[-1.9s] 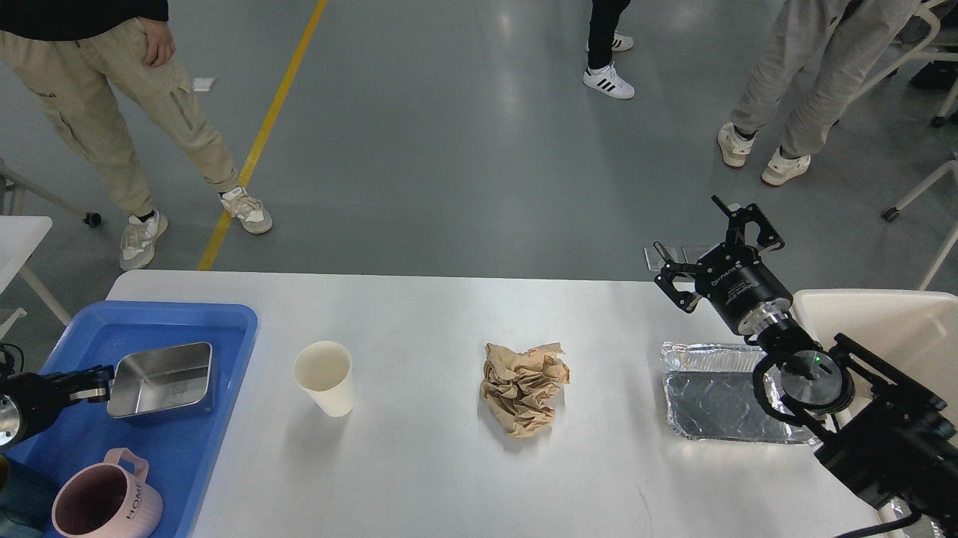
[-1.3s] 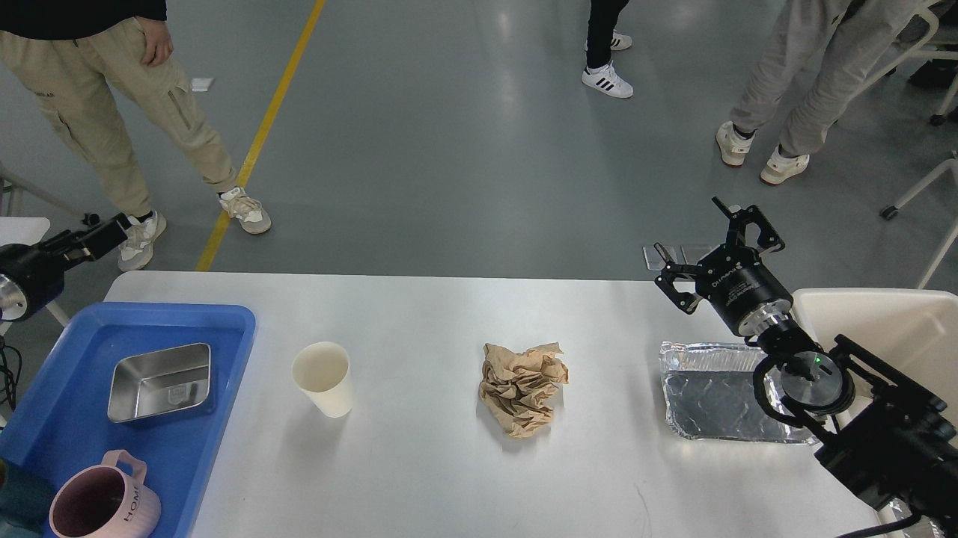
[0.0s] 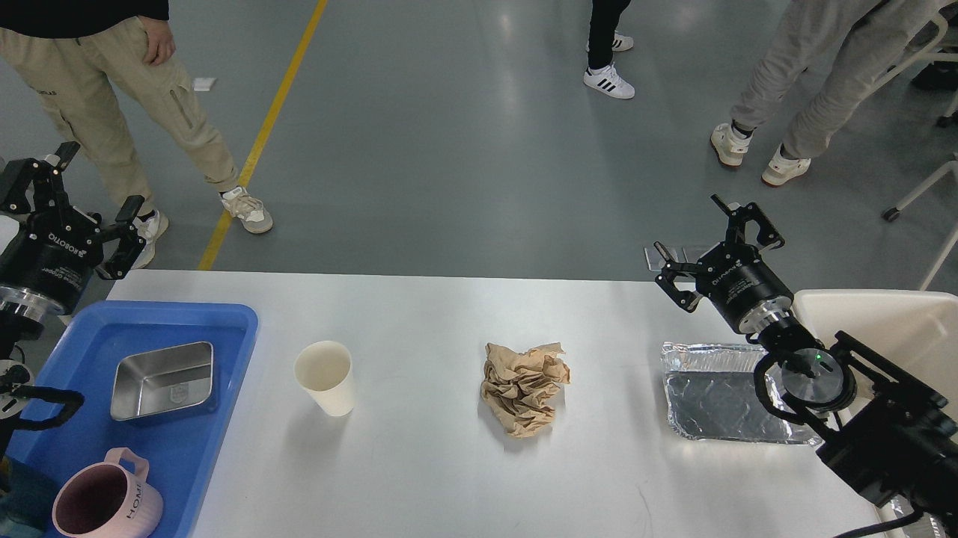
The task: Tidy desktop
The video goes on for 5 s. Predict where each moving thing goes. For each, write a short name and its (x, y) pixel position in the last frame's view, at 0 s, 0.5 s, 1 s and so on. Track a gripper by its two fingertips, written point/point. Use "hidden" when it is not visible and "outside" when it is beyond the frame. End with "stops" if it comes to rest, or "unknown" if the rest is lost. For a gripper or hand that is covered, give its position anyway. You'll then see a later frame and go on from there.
robot's left gripper: (78, 143)/(137, 192) (85, 196)/(161, 227) (109, 207)/(180, 238) (122, 206)/(191, 239) (150, 200)/(216, 235) (180, 198)/(242, 235) (184, 198)/(245, 235) (172, 194)/(234, 232) (149, 191)/(212, 230) (130, 198)/(197, 236) (125, 209)/(193, 246)
robot's right gripper: (708, 194)/(657, 236) (716, 196)/(665, 238) (787, 164)/(727, 206) (857, 115)/(792, 175) (853, 243)/(847, 306) (934, 326)/outside (930, 282)/(951, 345) outside (845, 351)/(879, 386) (822, 403)/(864, 431) (796, 396)/(837, 425)

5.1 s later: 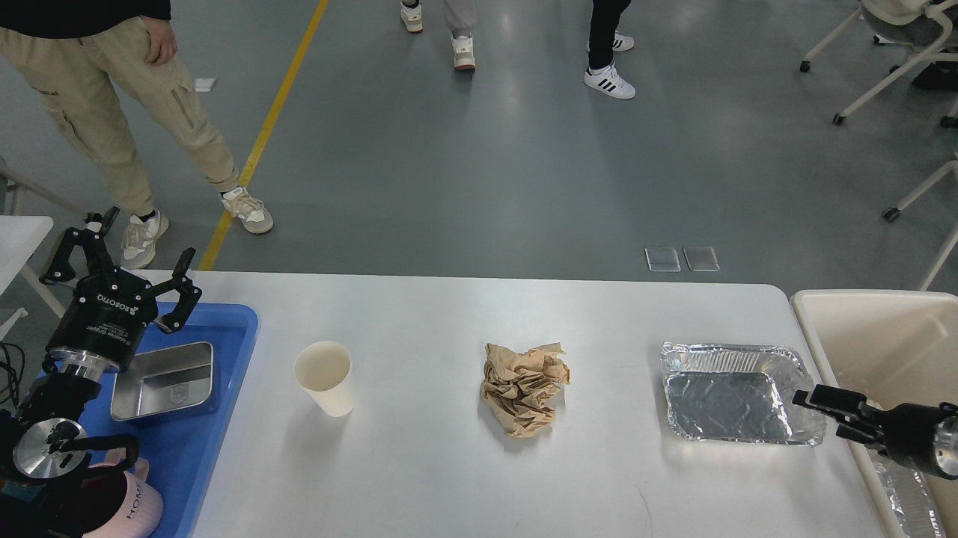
aluminum foil tray: (741, 393) (741, 393) (726, 389) (715, 387) (713, 386) (696, 387) (730, 357) (768, 303) (695, 290) (600, 288) (581, 285)
robot's left gripper: (124, 209)/(191, 246) (123, 212)/(191, 249) (118, 219)/(186, 256) (118, 219)/(185, 256) (115, 217)/(183, 254) (108, 214)/(178, 251) (111, 213)/(181, 249) (151, 224)/(213, 263) (135, 235)/(194, 276) (111, 243)/(164, 290) (79, 241)/(114, 298)
robot's right gripper: (791, 396)/(832, 424) (777, 394)/(816, 423) (739, 384)/(776, 411) (727, 395)/(763, 421) (730, 405)/(751, 419) (729, 435)/(729, 435) (771, 393)/(771, 393) (808, 346)/(808, 346) (727, 325)/(727, 325) (642, 329)/(642, 329) (622, 324)/(622, 324)

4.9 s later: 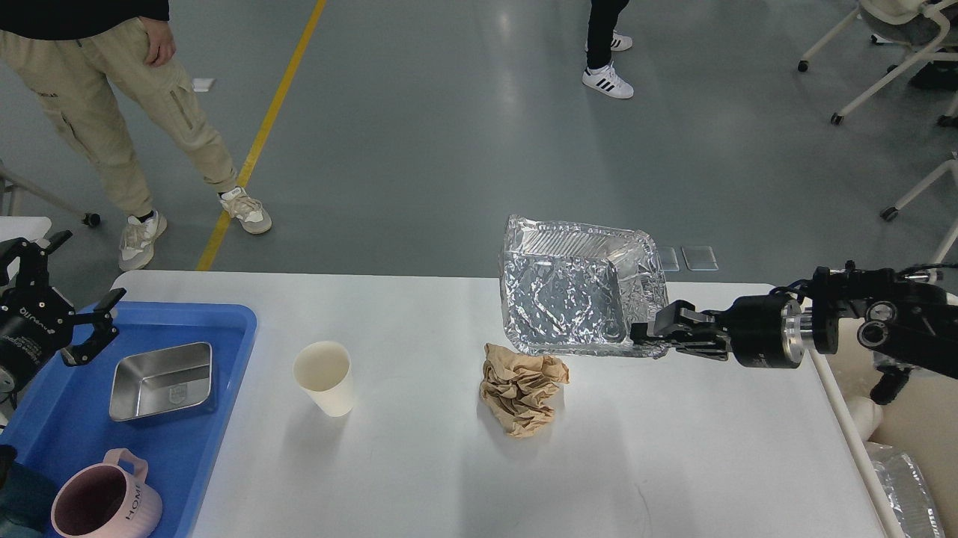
aluminum foil tray: (584, 288) (570, 274) (570, 260) (570, 257) (566, 257) (566, 256) (568, 258) stops
white paper cup: (326, 378) (326, 378) (326, 378) (326, 378) (326, 378) (326, 378) (326, 378) (326, 378) (325, 379) (315, 390) (297, 387)
robot's left gripper: (73, 235)/(120, 287) (65, 244)/(52, 301) outside (29, 185)/(1, 235) (84, 246)/(25, 250) (215, 299)/(161, 289) (317, 330)/(272, 305) (305, 354)/(261, 327) (316, 368)/(291, 351) (297, 375)/(297, 374) (284, 371)/(284, 371)
robot's right gripper: (624, 330)/(624, 330) (611, 316)/(611, 316) (611, 299)/(611, 299) (610, 300)/(610, 300) (606, 300)/(606, 300) (605, 300)/(605, 300) (606, 302)/(606, 302) stops

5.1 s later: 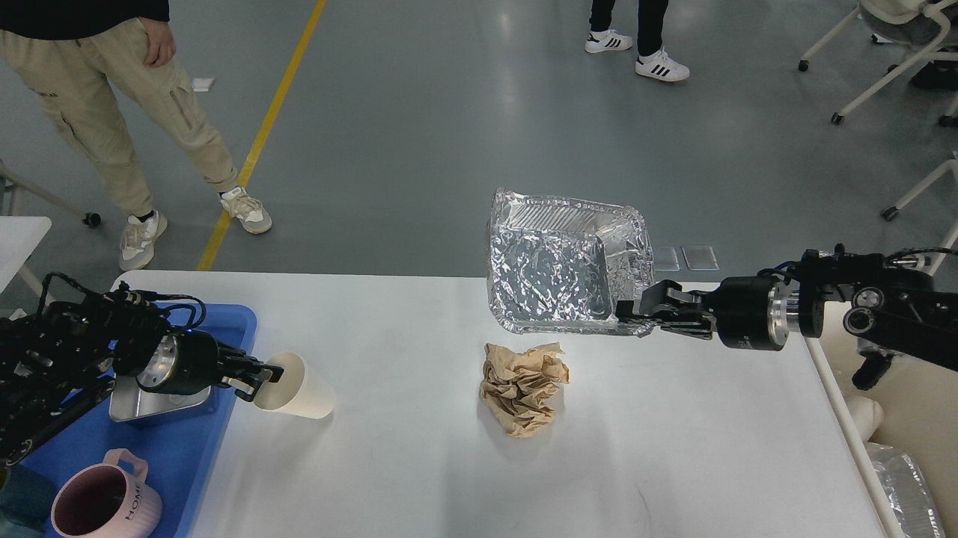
aluminum foil tray: (570, 265) (568, 270) (559, 276) (556, 288) (562, 303) (567, 302) (572, 303) (573, 305) (576, 309) (583, 307) (593, 305)
white paper cup: (293, 386) (220, 309) (171, 204) (227, 142) (352, 156) (463, 216) (541, 264) (550, 288) (588, 332) (594, 329) (604, 329)
robot's left gripper: (277, 363)/(277, 363) (196, 302)/(195, 302) (138, 216)/(136, 216) (197, 107)/(193, 105) (393, 97)/(390, 92) (525, 181)/(522, 176) (545, 237)/(542, 231) (539, 255)/(531, 239) (538, 232)/(504, 184) (293, 141)/(239, 139) (183, 219)/(146, 251)
robot's right gripper: (610, 308)/(610, 308) (609, 312)/(609, 312) (600, 316)/(600, 316) (596, 321)/(596, 321) (608, 336)/(608, 336) (608, 335)/(608, 335) (617, 334)/(617, 334) (620, 335)/(620, 335) (623, 338)/(623, 338) (627, 338)/(627, 338) (640, 337)/(640, 337)

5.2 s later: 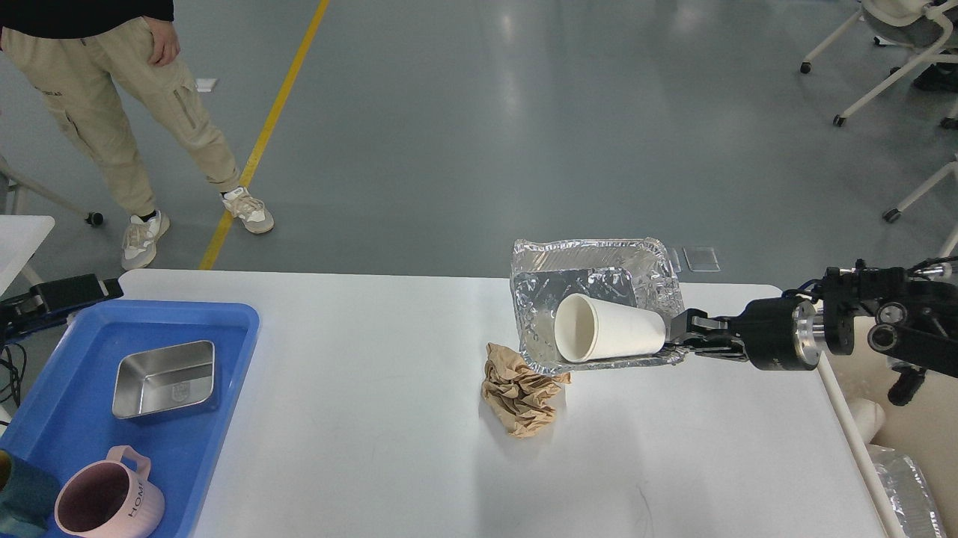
aluminum foil tray: (597, 305) (598, 305) (598, 304) (592, 299) (588, 297) (596, 296) (602, 291) (607, 290) stops
white paper cup: (608, 329) (608, 328) (608, 326) (603, 323) (599, 321) (607, 320) (611, 316) (616, 314) stops
robot's left gripper: (133, 274)/(83, 300) (20, 269)/outside (38, 259)/outside (95, 267)/(26, 267) (287, 271)/(238, 235) (410, 315)/(382, 264) (465, 373)/(447, 317) (483, 386)/(473, 328) (473, 388)/(464, 331) (487, 371)/(476, 315) (509, 367)/(488, 315)

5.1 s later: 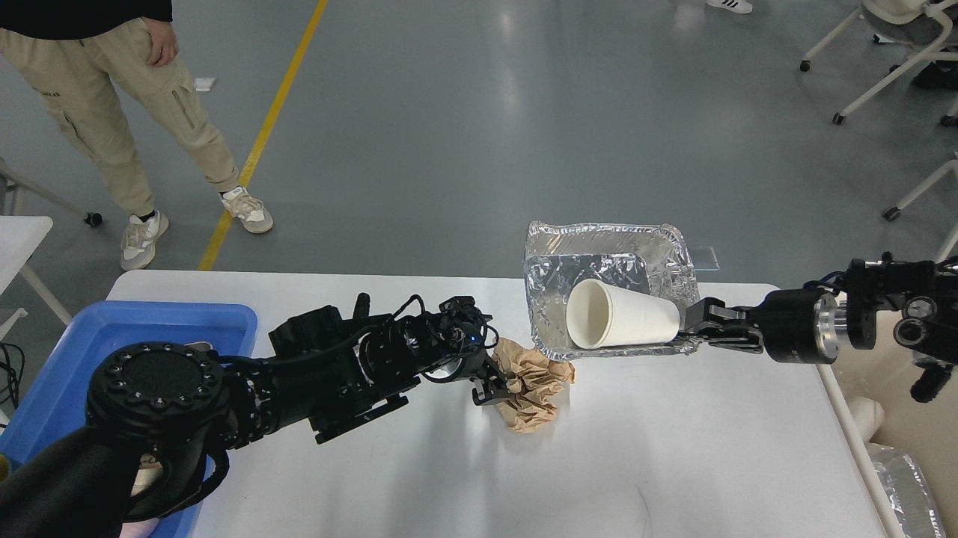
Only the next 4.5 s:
aluminum foil tray: (612, 290) (612, 289) (615, 290) (620, 291) (623, 291) (623, 290) (629, 287) (636, 285) (631, 286) (625, 287)
white paper cup: (621, 314) (621, 313) (624, 314) (628, 315) (630, 314) (630, 313) (637, 311) (643, 310) (639, 311) (634, 312)
crumpled brown paper: (530, 384) (534, 385) (525, 383) (492, 384) (428, 384) (308, 319) (172, 263) (101, 222) (150, 168) (344, 139)
robot's left gripper: (512, 370)/(491, 318) (518, 369)/(503, 334) (506, 359)/(506, 358) (479, 351)/(478, 350) (404, 357)/(403, 353) (288, 300)/(285, 298) (126, 277)/(122, 278) (52, 265)/(49, 267) (100, 158)/(96, 158) (319, 115)/(314, 110)
robot's right gripper: (656, 325)/(656, 325) (655, 325)/(655, 325) (659, 324)/(659, 324) (667, 326)/(667, 326) (666, 326)/(666, 326) (666, 325)/(666, 325) (670, 324)/(670, 324) (682, 324)/(682, 324) (674, 324)/(674, 324) (668, 324)/(668, 324)

